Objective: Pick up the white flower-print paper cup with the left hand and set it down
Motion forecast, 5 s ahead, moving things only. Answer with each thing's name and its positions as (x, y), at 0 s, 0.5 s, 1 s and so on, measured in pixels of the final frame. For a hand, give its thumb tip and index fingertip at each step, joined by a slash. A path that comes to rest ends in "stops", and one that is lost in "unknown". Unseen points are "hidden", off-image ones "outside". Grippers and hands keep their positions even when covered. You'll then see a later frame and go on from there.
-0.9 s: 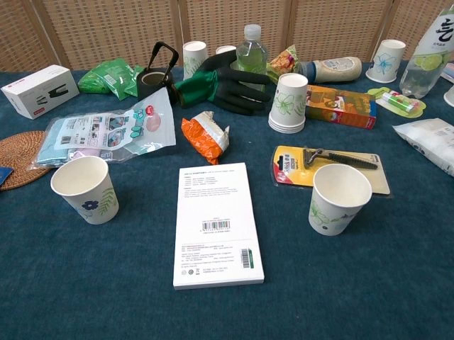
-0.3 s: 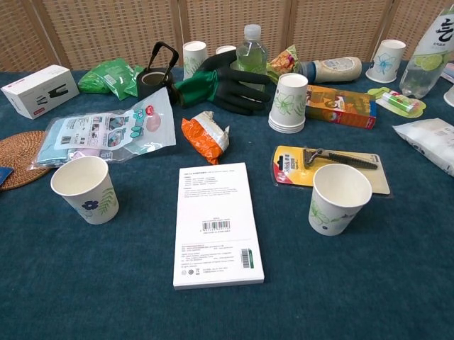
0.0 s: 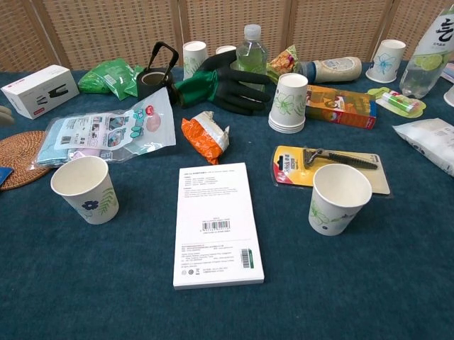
white flower-print paper cup: (86, 190) (86, 190) (86, 190) (83, 189) (62, 164) (52, 148) (72, 159) (92, 170) stops
left five-fingered robot hand: (0, 191)/(13, 121) (52, 198)/(100, 127) (84, 205)/(122, 158) (88, 204)/(119, 167) (69, 181)/(101, 151) (51, 172)/(88, 152) (62, 177)/(113, 150) (65, 172)/(122, 129) (31, 165)/(80, 113) (47, 177)/(93, 131) (58, 182)/(100, 141)

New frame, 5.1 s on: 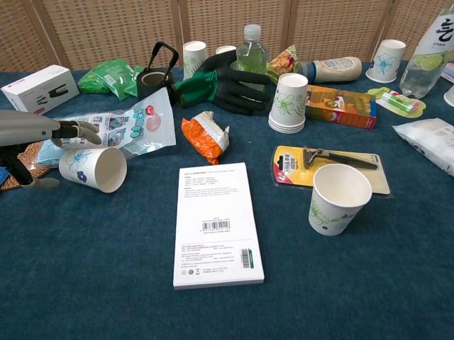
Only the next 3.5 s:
white flower-print paper cup: (93, 169) (89, 169) (76, 144) (68, 137) (66, 163) (63, 189) (67, 191) (70, 190)
left five-fingered robot hand: (60, 183)/(101, 142) (67, 176)/(92, 149) (51, 147)/(81, 125) (43, 128)/(80, 114) (41, 156)/(88, 140) (46, 156)/(107, 140) (16, 120)/(57, 85) outside

